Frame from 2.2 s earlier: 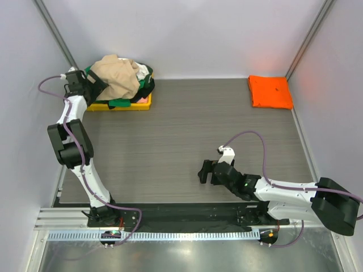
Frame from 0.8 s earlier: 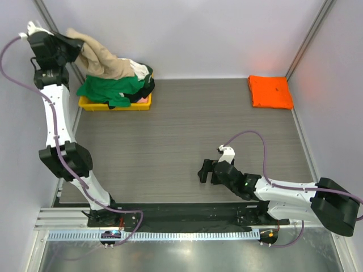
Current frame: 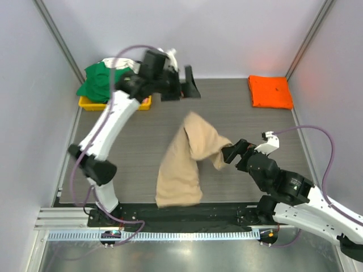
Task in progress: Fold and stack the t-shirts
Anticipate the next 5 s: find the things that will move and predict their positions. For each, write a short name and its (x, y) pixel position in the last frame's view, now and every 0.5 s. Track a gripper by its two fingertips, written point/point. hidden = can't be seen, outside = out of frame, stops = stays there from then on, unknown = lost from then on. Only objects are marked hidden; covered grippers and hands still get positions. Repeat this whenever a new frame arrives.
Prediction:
tan t-shirt: (187, 160) (194, 173) (194, 173) (204, 171) (225, 168) (245, 169) (244, 165) (235, 162) (217, 160) (214, 160) (211, 158)
robot's left gripper: (181, 99)/(200, 97) (168, 170)/(188, 171) (172, 199)/(191, 201) (184, 200)/(185, 200) (159, 145)/(163, 145) (191, 191)/(207, 195) (228, 192)/(245, 198) (208, 180)/(208, 180) (142, 170)/(157, 163) (171, 181)/(187, 179) (185, 185)/(186, 185)
robot's right gripper: (223, 149)/(240, 155) (226, 161)/(246, 167) (203, 171)/(221, 173) (214, 168)/(214, 168) (234, 130)/(236, 130) (237, 143)/(258, 151) (255, 139)/(273, 152) (248, 143)/(265, 155) (229, 152)/(243, 159) (226, 170)/(239, 176) (231, 172)/(235, 173)

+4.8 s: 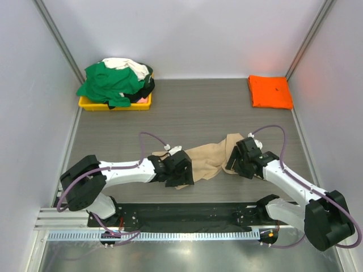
tan t-shirt: (214, 160) (208, 156) (200, 153) (200, 163) (201, 167) (201, 167) (201, 167) (201, 166) (195, 164) (175, 157) (174, 158)
robot's left gripper: (178, 185)/(193, 183) (183, 179)/(183, 179) (137, 121)/(137, 121) (120, 164)/(130, 153) (128, 157)/(140, 150) (141, 171)/(151, 165) (140, 168)/(148, 164) (144, 161)/(145, 160) (140, 144)/(140, 144) (112, 138)/(112, 138) (114, 139)/(114, 139)
robot's right gripper: (227, 168)/(240, 174) (234, 169)/(234, 169) (267, 123)/(268, 123) (261, 149)/(277, 161) (241, 153)/(254, 164) (233, 157)/(246, 169) (233, 158)/(246, 171) (233, 159)/(246, 171) (233, 160)/(246, 172) (234, 158)/(247, 169) (223, 164)/(231, 169)

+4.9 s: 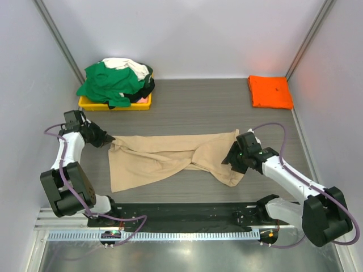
robot's left gripper: (114, 139)/(114, 139) (114, 139)/(114, 139) (114, 139)/(114, 139) (113, 138)/(113, 138) (112, 139)/(112, 139) (115, 148)/(115, 147) stops
robot's right gripper: (223, 162)/(232, 168) (224, 167)/(232, 171) (226, 169)/(226, 169) (225, 145)/(225, 145) (221, 147)/(235, 153) (223, 169)/(234, 175) (219, 159)/(229, 163) (215, 172)/(225, 175) (219, 168)/(229, 171) (222, 166)/(229, 168) (225, 168)/(225, 168)

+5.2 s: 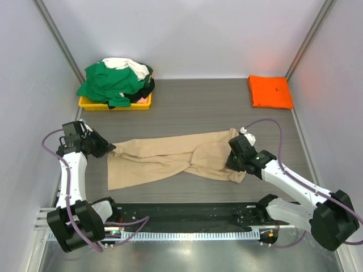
tan t-shirt: (176, 158) (176, 158) (176, 158) (176, 158) (176, 158) (178, 159) (189, 151) (198, 146) stops
robot's left gripper: (115, 147)/(115, 147) (115, 147)/(115, 147) (115, 147)/(115, 147) (115, 147)/(115, 147) (115, 146)/(115, 146) (110, 148)/(115, 143) (116, 149)/(123, 142) (140, 155)/(147, 150) (133, 161)/(142, 156) (131, 164)/(140, 158) (137, 160)/(139, 158)
robot's right gripper: (227, 165)/(227, 165) (222, 159)/(234, 163) (220, 164)/(234, 168) (219, 165)/(230, 168) (223, 164)/(223, 164) (231, 139)/(231, 139) (230, 106)/(230, 106) (236, 87)/(237, 87) (237, 93)/(237, 93) (234, 95)/(234, 96) (234, 98)/(234, 98)

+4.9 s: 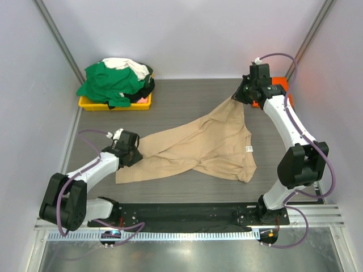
tan t-shirt: (198, 147) (197, 148) (192, 144) (204, 169) (196, 163) (185, 142) (184, 134) (184, 134) (184, 134) (185, 133) (186, 132)
robot's left gripper: (136, 160)/(140, 158) (138, 151)/(138, 151) (119, 125)/(119, 125) (50, 139)/(51, 139) (99, 95)/(99, 95) (111, 141)/(124, 132) (123, 152)/(134, 144) (118, 174)/(127, 161) (118, 173)/(125, 161) (121, 166)/(124, 161) (117, 150)/(117, 150)
robot's right gripper: (234, 98)/(234, 98) (233, 102)/(233, 102) (251, 94)/(251, 94) outside (281, 60)/(281, 60) (237, 103)/(256, 110) (227, 131)/(244, 138) (235, 150)/(251, 160) (233, 167)/(245, 176) (236, 175)/(236, 175) (245, 160)/(245, 160)

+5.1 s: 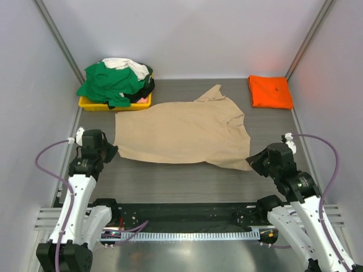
tan t-shirt: (187, 131) (187, 137) (186, 136) (185, 133) (185, 133) (185, 133) (185, 132) (184, 122) (183, 114) (188, 142) (189, 154)
robot's left gripper: (116, 148)/(116, 148) (115, 162)/(115, 161) (115, 156)/(115, 156) (116, 150)/(124, 140) (117, 172)/(125, 160) (119, 167)/(124, 158) (120, 165)/(124, 157) (120, 141)/(120, 140) (117, 148)/(117, 148) (119, 168)/(119, 168) (104, 170)/(110, 152)
robot's right gripper: (248, 160)/(248, 160) (255, 167)/(255, 167) (238, 131)/(238, 131) (228, 111)/(242, 118) (241, 142)/(254, 150) (240, 150)/(252, 158) (243, 153)/(252, 160) (246, 130)/(246, 130) (258, 135)/(258, 135) (255, 161)/(257, 164) (254, 157)/(264, 171)

